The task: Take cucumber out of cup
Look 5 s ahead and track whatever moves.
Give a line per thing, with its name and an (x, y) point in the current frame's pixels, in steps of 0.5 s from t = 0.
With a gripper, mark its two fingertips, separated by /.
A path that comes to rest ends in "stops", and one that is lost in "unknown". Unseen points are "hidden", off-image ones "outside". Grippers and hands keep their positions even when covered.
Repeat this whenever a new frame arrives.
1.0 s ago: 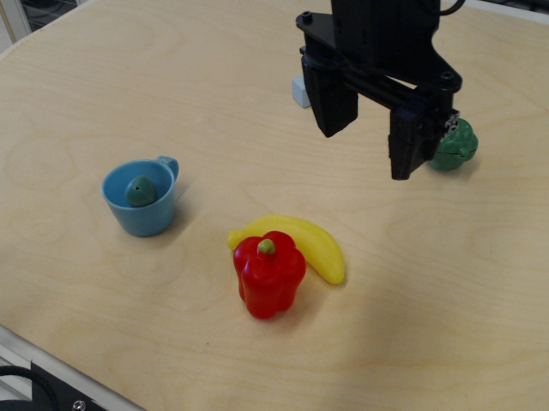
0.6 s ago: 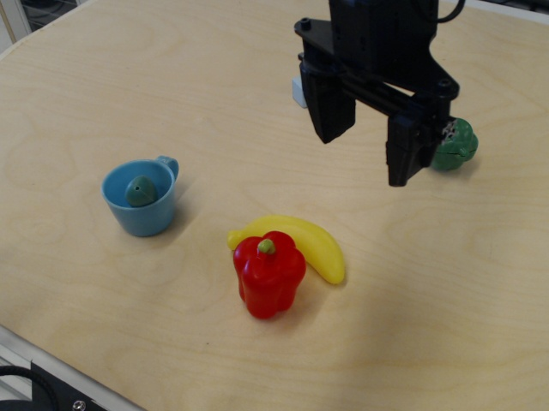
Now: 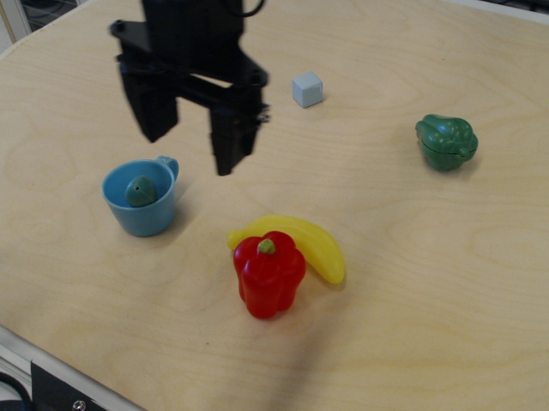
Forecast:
green toy cucumber: (142, 196) (142, 196) (142, 196) (141, 196) (132, 193) (128, 161) (148, 107) (208, 95) (260, 111) (269, 121) (276, 146)
black robot gripper: (153, 141)/(224, 175) (71, 167)/(140, 192) (77, 179)/(140, 204) (97, 194)/(152, 218) (106, 199)/(136, 211) (101, 166)/(134, 177) (120, 113)/(155, 123) (180, 100)/(212, 109) (237, 114)/(262, 123) (245, 125)/(269, 134) (246, 150)/(269, 158)

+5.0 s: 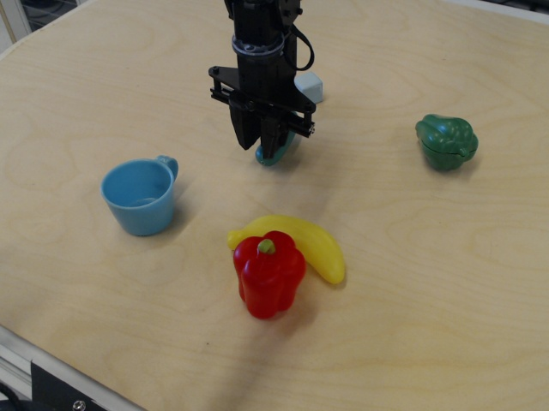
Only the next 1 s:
green toy cucumber: (276, 146) (270, 138) (274, 134)
black robot gripper: (246, 150)/(269, 158) (238, 143)/(281, 160) (225, 107)/(282, 127)

